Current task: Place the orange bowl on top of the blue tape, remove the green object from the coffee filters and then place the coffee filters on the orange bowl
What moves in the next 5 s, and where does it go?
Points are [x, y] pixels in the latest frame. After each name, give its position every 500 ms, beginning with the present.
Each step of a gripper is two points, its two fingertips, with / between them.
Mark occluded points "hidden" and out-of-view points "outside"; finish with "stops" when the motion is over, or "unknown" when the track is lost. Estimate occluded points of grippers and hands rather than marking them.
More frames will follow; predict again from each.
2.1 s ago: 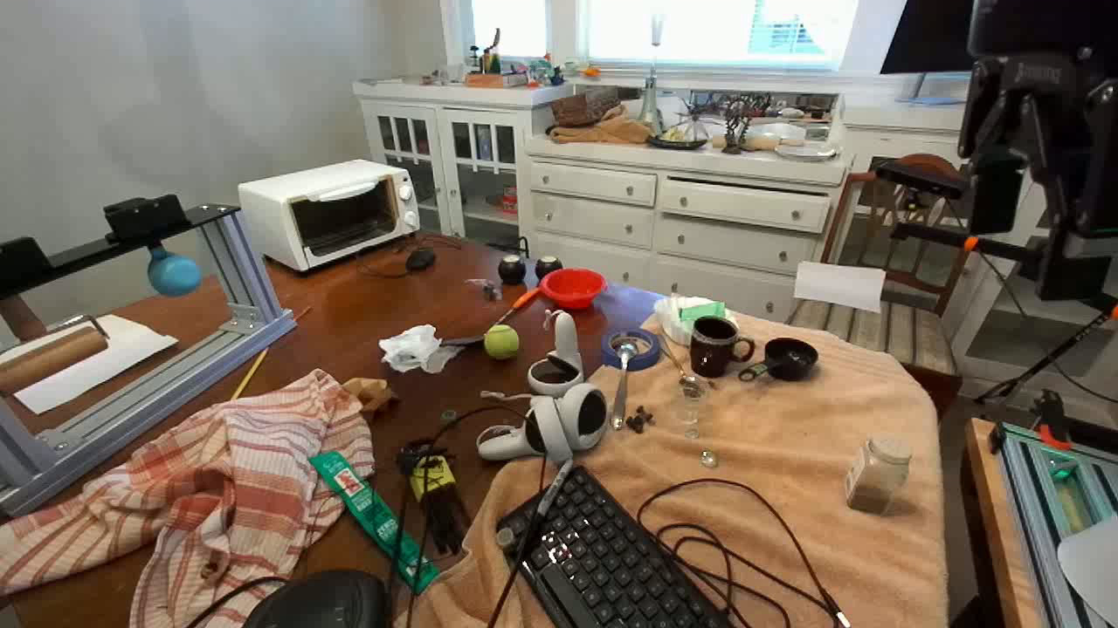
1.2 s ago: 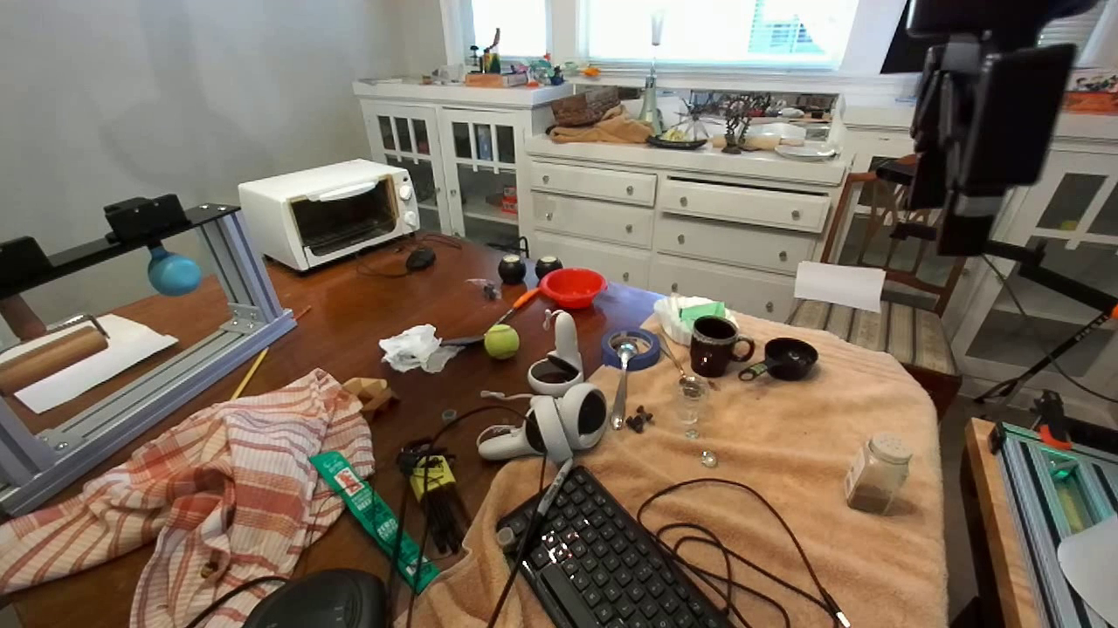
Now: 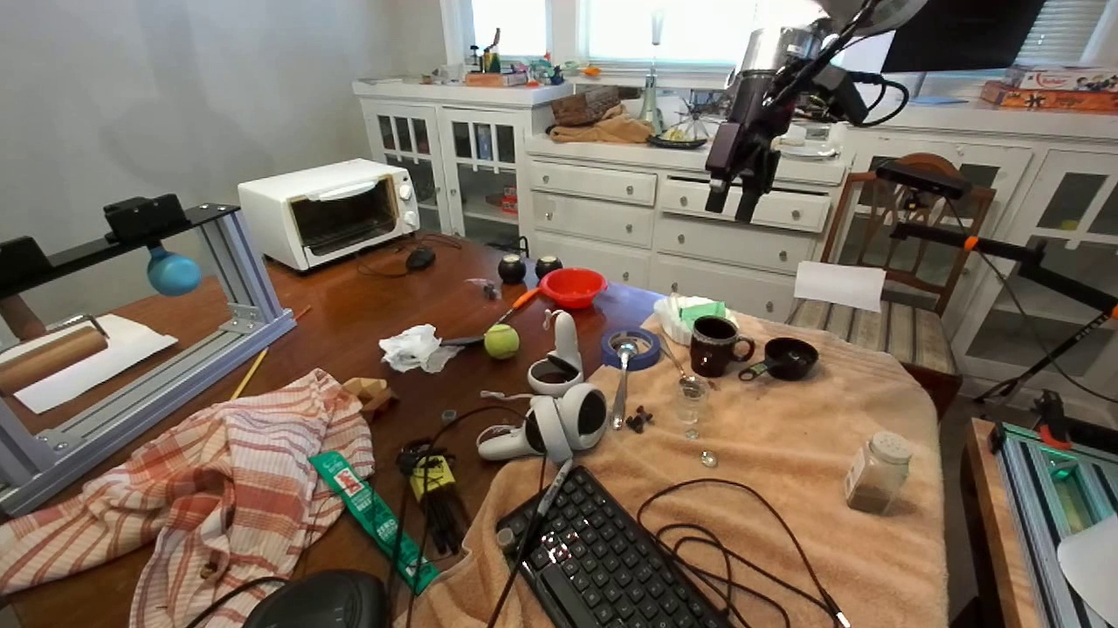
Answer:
gripper: [742, 223]/[716, 216] [739, 251]/[703, 251] [739, 251]/[703, 251] [711, 248]/[671, 245] [683, 237]/[640, 230] [674, 238]/[632, 231] [654, 264]/[613, 260] [648, 269]/[607, 265] [639, 296]/[600, 291] [622, 296]/[585, 286] [612, 299]/[590, 293]

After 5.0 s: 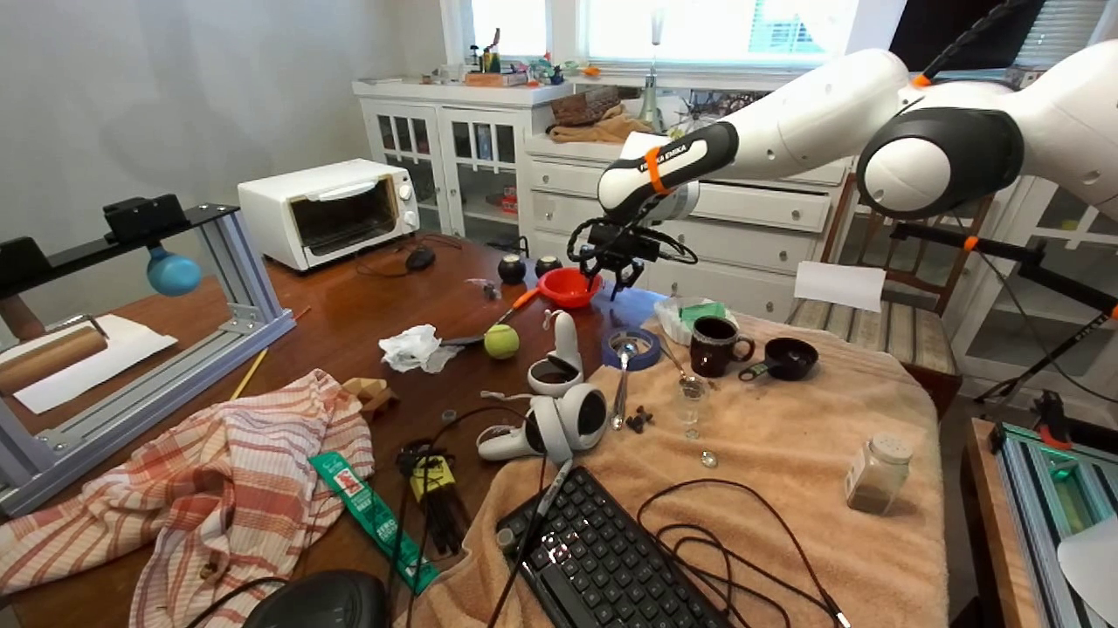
orange bowl: [571, 288] [570, 288] [573, 288] [596, 283] [643, 288] [683, 309] [687, 309] [682, 311] [675, 318] [666, 325] [647, 338]
gripper: [612, 299]/[590, 293] [599, 294]/[597, 294] [600, 294]/[598, 294] [622, 279]/[619, 279] [673, 278]/[671, 278] [700, 300]/[699, 301] [690, 296]/[690, 298] [676, 297]/[677, 298] [658, 308]/[659, 308] [654, 312]/[656, 313] [635, 326]/[637, 327]

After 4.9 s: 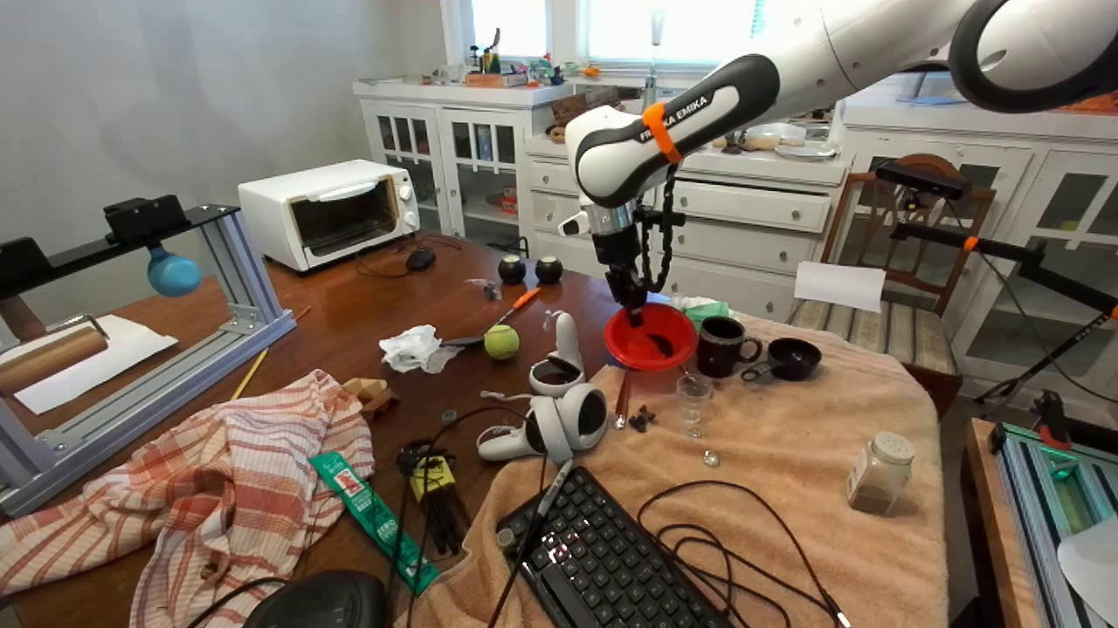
gripper: [637, 323]/[638, 324] [626, 333]/[627, 334] [616, 337]/[618, 337] [628, 324]/[630, 325] [636, 314]/[637, 314] [628, 316]/[629, 317] [630, 315]/[631, 316] [629, 309]/[633, 314] [627, 300]/[631, 307] [628, 299]/[629, 307] [627, 276]/[611, 286]

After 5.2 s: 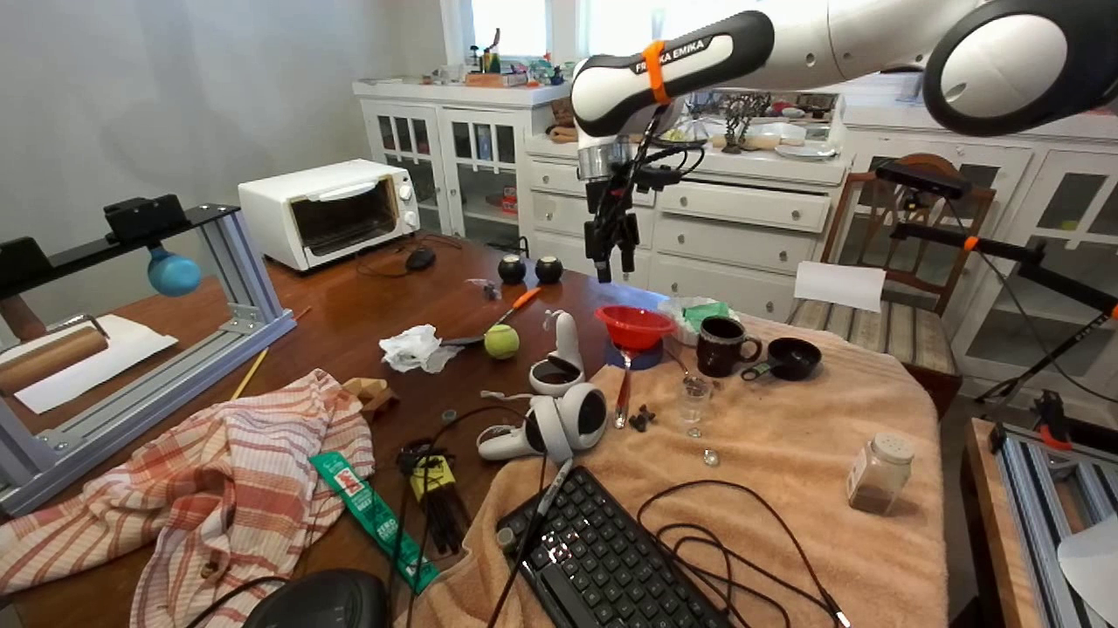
gripper: [629, 272]/[608, 283] [626, 268]/[599, 276] [639, 263]/[602, 264] [666, 271]/[622, 267] [671, 271]/[627, 267] [696, 282]/[651, 276] [685, 294]/[650, 286] [675, 301]/[644, 294] [700, 298]/[667, 291] [723, 320]/[687, 312] [718, 322]/[682, 314]

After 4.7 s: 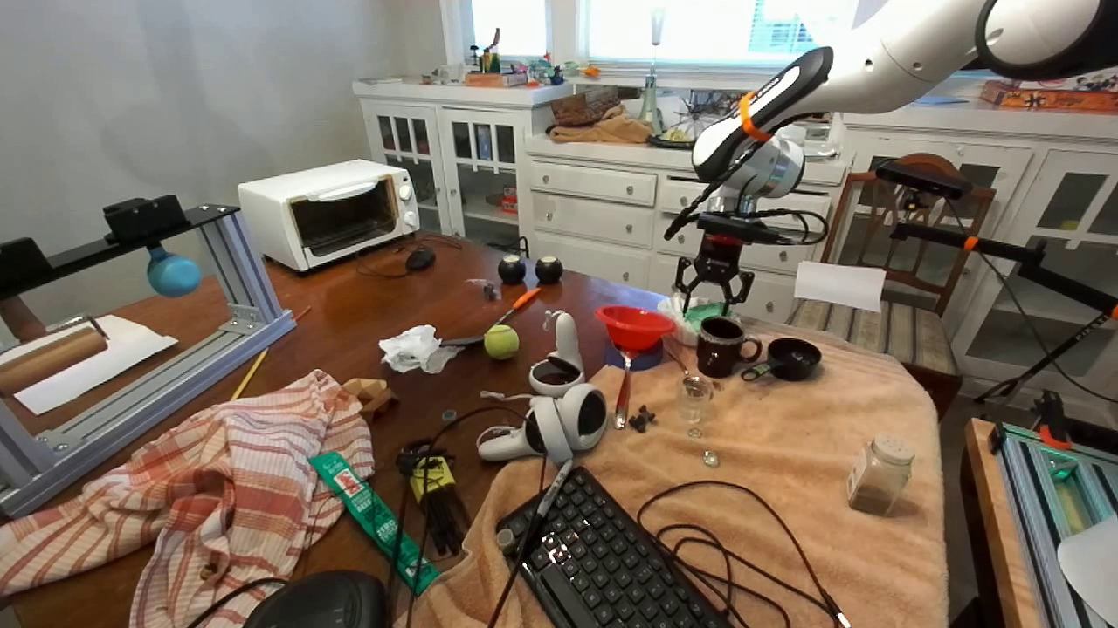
green paper object: [706, 314] [706, 314] [706, 316] [705, 317] [701, 316] [696, 292] [652, 249] [612, 227] [596, 245] [588, 269] [592, 282]
gripper: [721, 322]/[687, 315] [718, 322]/[679, 313] [722, 327]/[686, 320] [711, 327]/[693, 323] [705, 322]/[695, 320] [704, 301]/[694, 298] [661, 255]/[652, 251] [610, 229]/[604, 223] [602, 254]/[595, 248] [593, 276]/[587, 270] [598, 287]/[584, 276]

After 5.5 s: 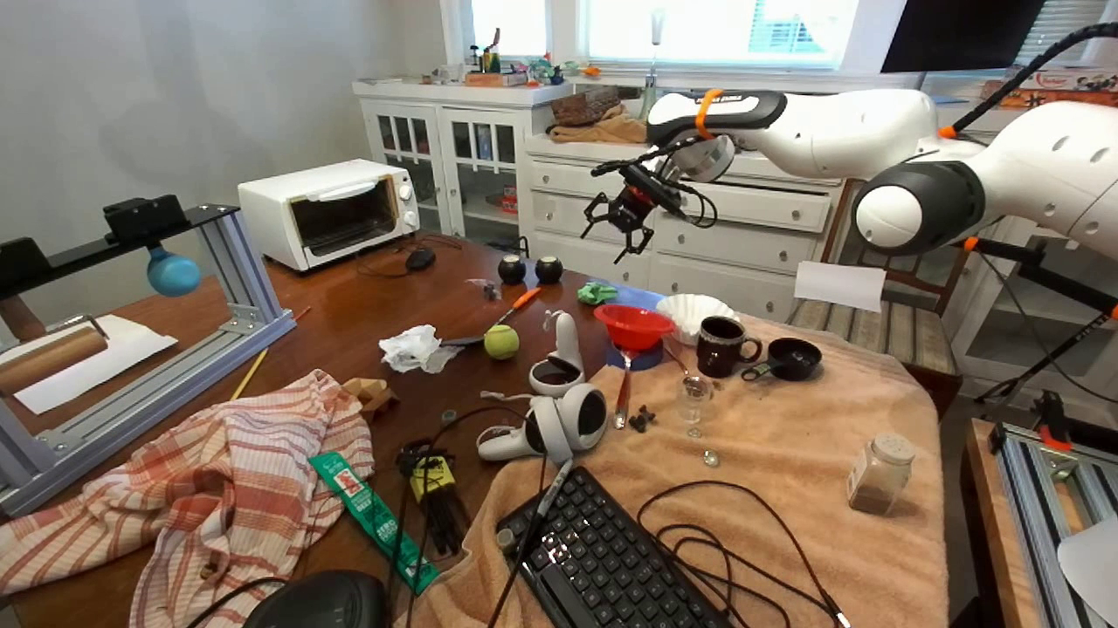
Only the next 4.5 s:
gripper: [614, 265]/[584, 242] [640, 241]/[604, 226] [652, 239]/[613, 231] [668, 271]/[625, 270] [673, 279]/[633, 279] [686, 289]/[646, 294] [700, 303]/[660, 312] [698, 312]/[669, 319] [685, 318]/[680, 319] [689, 301]/[688, 301]

